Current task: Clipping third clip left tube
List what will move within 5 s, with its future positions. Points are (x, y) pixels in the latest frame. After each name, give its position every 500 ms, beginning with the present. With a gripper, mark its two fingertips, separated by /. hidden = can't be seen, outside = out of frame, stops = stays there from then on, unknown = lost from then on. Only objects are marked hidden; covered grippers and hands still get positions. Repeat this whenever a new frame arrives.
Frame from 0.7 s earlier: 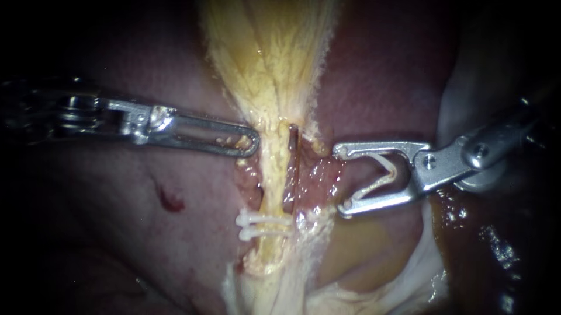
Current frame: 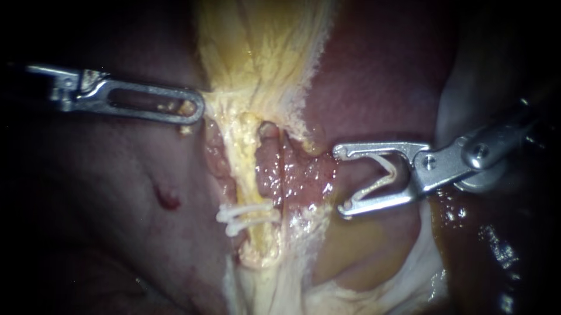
white surgical clip: (369, 179) (318, 189) (294, 192) (289, 190) (269, 195) (238, 203) (225, 202) (232, 174) (238, 181) (241, 181) (243, 177)
pale yellow tube: (248, 182) (249, 183) (250, 183) (250, 184) (245, 185) (236, 187) (234, 187) (247, 181) (251, 182) (253, 183) (256, 182)
right gripper: (335, 151)/(340, 212) (285, 163)/(289, 220) (264, 169)/(266, 222) (261, 170)/(262, 219) (239, 177)/(242, 224) (204, 188)/(212, 233) (189, 185)/(200, 229) (198, 157)/(206, 197) (202, 164)/(211, 206) (205, 167)/(211, 199) (209, 168)/(211, 186)

